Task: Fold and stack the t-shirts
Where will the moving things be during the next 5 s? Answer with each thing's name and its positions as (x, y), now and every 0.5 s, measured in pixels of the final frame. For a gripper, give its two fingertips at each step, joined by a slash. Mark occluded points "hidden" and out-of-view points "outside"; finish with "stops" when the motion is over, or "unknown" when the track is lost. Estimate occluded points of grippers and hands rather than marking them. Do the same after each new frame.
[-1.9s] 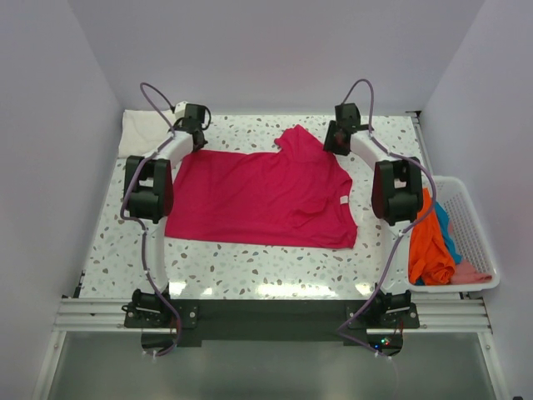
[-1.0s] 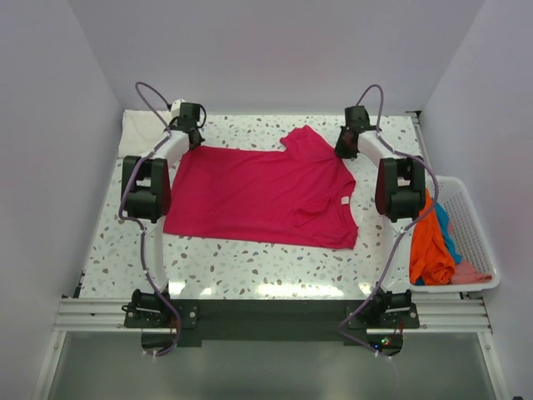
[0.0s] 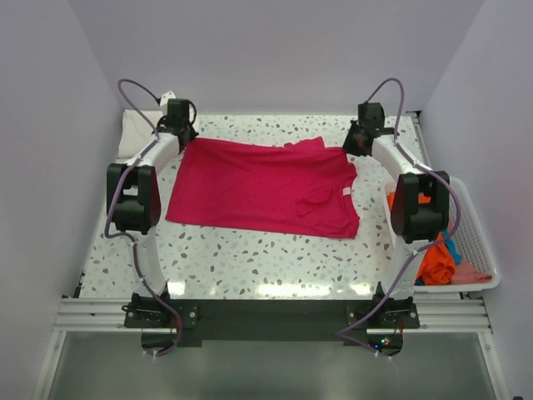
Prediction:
red t-shirt: (264, 188) (264, 196) (264, 201) stops
robot's left gripper: (187, 135)/(187, 135) (180, 151)/(180, 151) (176, 188)/(182, 183) (183, 184)/(193, 175) (199, 182)/(210, 175) (200, 183)/(211, 176) (200, 183)/(211, 176) (197, 188)/(207, 180) (194, 188)/(203, 181) (200, 187)/(211, 179) (277, 183)/(288, 186)
robot's right gripper: (346, 150)/(346, 150) (344, 171)/(344, 171) (340, 195)/(347, 198) (323, 164)/(332, 167) (313, 164)/(322, 166) (317, 166)/(325, 168) (316, 171)/(316, 171) (311, 191)/(311, 191) (321, 219)/(321, 219) (316, 227)/(325, 228) (326, 222)/(332, 223)

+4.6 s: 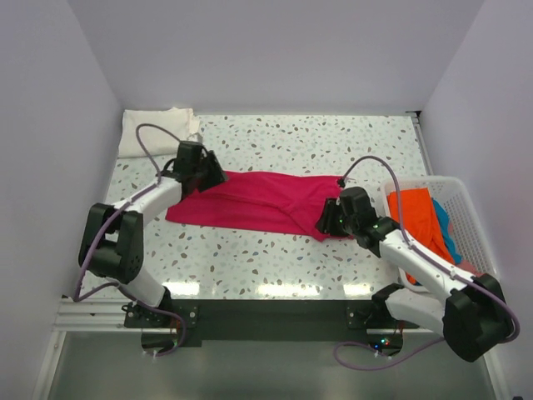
robot's left gripper: (216, 183)/(228, 178) (286, 188)/(296, 193) (293, 196)/(303, 203) (293, 197)/(302, 203) (295, 202)/(298, 204) (291, 208)/(292, 209) (292, 206)/(292, 206) (285, 210)/(285, 210) (279, 214)/(279, 214) (267, 209)/(279, 212) (224, 182)/(230, 182)
robot's right gripper: (316, 225)/(325, 226) (329, 222)/(335, 223) (331, 229)/(337, 231) (330, 232)/(336, 233) (327, 231)/(334, 232) (324, 233)/(330, 234) (324, 235)/(325, 235) (325, 226)/(325, 226) (322, 209)/(322, 209) (317, 206)/(333, 208) (300, 208)/(317, 210)

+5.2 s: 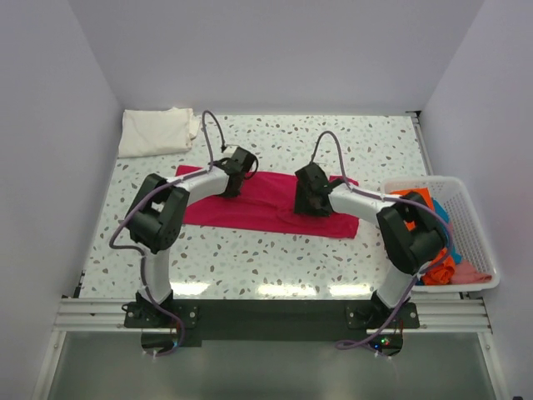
red t-shirt: (264, 202) (259, 193) (262, 203) (262, 203) (267, 203) (286, 200) stops
robot's left gripper: (220, 193)/(226, 193) (220, 209)/(223, 209) (235, 221)/(251, 218) (216, 222)/(225, 221) (220, 239)/(223, 239) (252, 246)/(260, 245) (241, 240)/(259, 239) (224, 253)/(238, 253) (228, 259)/(241, 259) (236, 260)/(246, 260) (243, 267)/(243, 267)
robot's right gripper: (299, 211)/(316, 213) (294, 178)/(310, 180) (284, 158)/(307, 154) (295, 146)/(319, 147) (297, 158)/(313, 159) (300, 142)/(321, 141) (302, 134)/(326, 132) (297, 217)/(319, 217) (302, 266)/(315, 268) (298, 270)/(307, 274) (303, 278)/(303, 278)

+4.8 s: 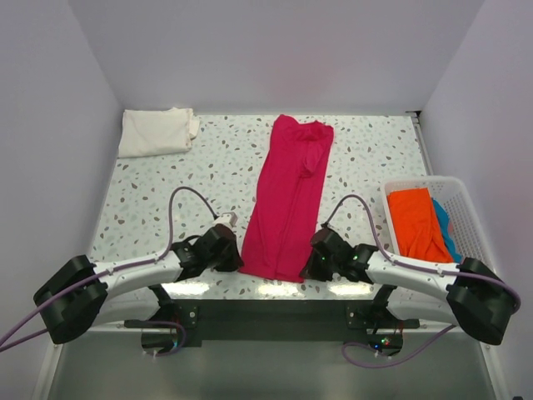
red t-shirt: (289, 200) (290, 196) (293, 185) (294, 178) (294, 171) stops
robot's left gripper: (242, 264)/(242, 264) (245, 265)/(245, 265) (265, 212)/(265, 212) (266, 182)/(266, 182) (270, 167)/(270, 167) (261, 162)/(273, 159) (265, 168)/(269, 167) (279, 182)/(280, 182) (280, 191)/(281, 191) (278, 195)/(279, 195) (278, 175)/(279, 175)
robot's right gripper: (301, 276)/(301, 276) (310, 279)/(310, 279) (314, 223)/(314, 223) (318, 196)/(318, 196) (316, 181)/(316, 181) (319, 175)/(324, 177) (317, 165)/(325, 168) (299, 188)/(300, 188) (295, 183)/(296, 183) (296, 167)/(298, 168) (301, 157)/(307, 158)

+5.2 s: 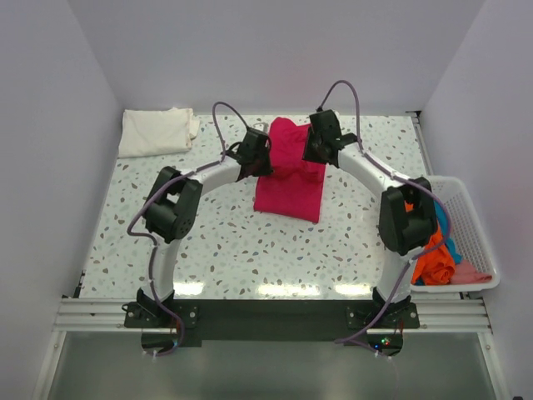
robot's left gripper: (271, 171)/(272, 171) (270, 160)/(278, 160) (261, 180)/(264, 180) (270, 199)/(271, 199) (263, 206)/(265, 206) (278, 197)/(281, 197) (289, 210)/(290, 210) (291, 211)/(292, 211) (277, 172)/(283, 171) (270, 168)/(276, 168) (260, 161)/(276, 161)
robot's right gripper: (305, 157)/(312, 158) (284, 179)/(290, 180) (277, 171)/(282, 172) (282, 162)/(287, 162) (286, 148)/(295, 149) (305, 177)/(310, 178) (305, 180)/(309, 180) (315, 165)/(320, 166) (314, 162)/(328, 164) (314, 172)/(328, 174) (308, 174)/(322, 176)

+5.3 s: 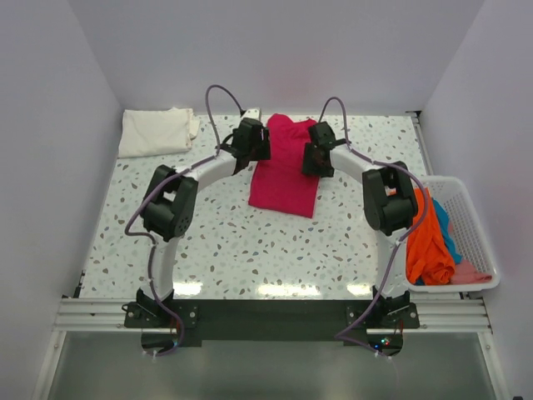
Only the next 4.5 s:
red t-shirt: (289, 167) (288, 165) (288, 164) (284, 167) (271, 191) (268, 198) stops
robot's left gripper: (250, 152)/(267, 151) (258, 162)/(261, 162) (265, 154)/(271, 154) (258, 162)/(262, 162) (243, 193)/(247, 192) (239, 192)/(246, 191) (241, 193)/(248, 192) (268, 224)/(274, 225) (257, 229)/(267, 230) (234, 240)/(247, 238)
robot's right gripper: (308, 174)/(322, 175) (307, 172)/(320, 173) (306, 171)/(320, 172) (304, 172)/(318, 173) (292, 212)/(307, 211) (291, 199)/(305, 200) (293, 195)/(298, 195) (286, 190)/(292, 190) (292, 196)/(309, 196) (303, 239)/(318, 243)

